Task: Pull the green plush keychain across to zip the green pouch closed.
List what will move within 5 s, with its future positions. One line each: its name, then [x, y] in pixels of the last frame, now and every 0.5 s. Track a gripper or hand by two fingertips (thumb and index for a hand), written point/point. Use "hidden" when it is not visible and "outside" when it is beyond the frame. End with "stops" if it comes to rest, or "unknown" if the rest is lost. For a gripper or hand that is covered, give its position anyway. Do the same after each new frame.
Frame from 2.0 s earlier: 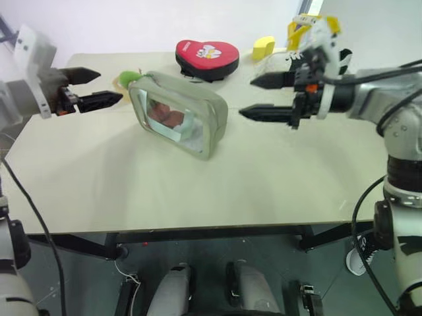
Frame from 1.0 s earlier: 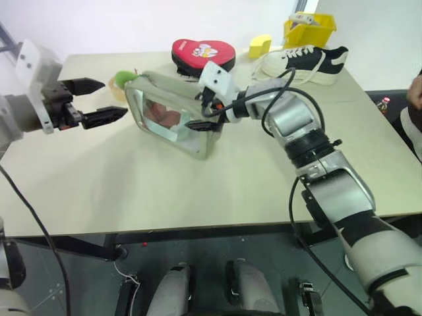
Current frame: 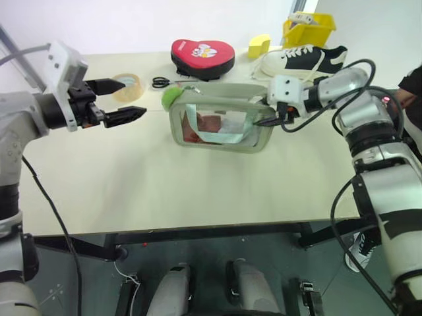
green pouch with clear window: [222, 118] [217, 117] [207, 120] [201, 137] [198, 140] [200, 139] stops
green plush keychain: [173, 97] [165, 97] [152, 100] [144, 124] [141, 130] [142, 129] [141, 114] [163, 113] [154, 115] [148, 120] [154, 113]
left gripper: [126, 85]/[147, 110] [126, 89]/[147, 114] [125, 92]/[146, 117] [123, 91]/[144, 116] [120, 97]/[141, 123] [129, 118]/[146, 143] [137, 107]/[142, 116] [161, 109]/[169, 122] [145, 117]/[156, 138] [144, 123]/[156, 145] [148, 111]/[161, 134]
right gripper: [256, 102]/[253, 124] [231, 83]/[228, 107] [211, 97]/[207, 110] [202, 117]/[200, 132] [238, 118]/[237, 142] [246, 121]/[243, 133] [246, 124]/[242, 131] stops
human hand: [398, 104]/[394, 111] [399, 105]/[395, 111] [401, 108]/[398, 114] [400, 111]/[397, 116] [402, 103]/[396, 100] [399, 111]/[394, 113] [399, 115]/[395, 119] stops

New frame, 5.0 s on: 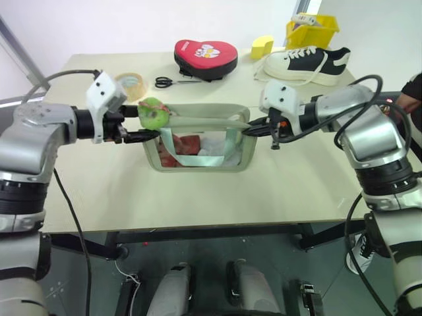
green plush keychain: [154, 113] [166, 103] [195, 104] [194, 105] [192, 104] [193, 103] [194, 103] [194, 102] [193, 104] [221, 68] [256, 115]
left gripper: [148, 111]/[161, 134] [160, 95]/[173, 118] [148, 100]/[160, 122] [146, 111]/[159, 132] [150, 125]/[159, 147] [150, 131]/[159, 142] [153, 133]/[158, 138] stops
right gripper: [245, 125]/[241, 132] [247, 124]/[242, 131] [247, 124]/[243, 131] [247, 125]/[243, 132] [247, 124]/[243, 132] [249, 117]/[244, 130] [253, 97]/[247, 127] [218, 83]/[204, 99] [201, 92]/[195, 97] [228, 55]/[227, 59] [261, 111]/[259, 113]

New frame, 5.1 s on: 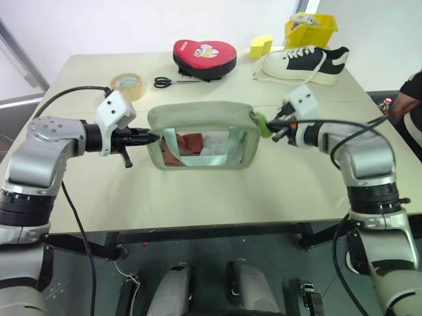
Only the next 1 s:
green plush keychain: [263, 125] [265, 137] [264, 153]
right gripper: [268, 123]/[266, 126] [269, 133]/[267, 136] [265, 147]/[264, 151]

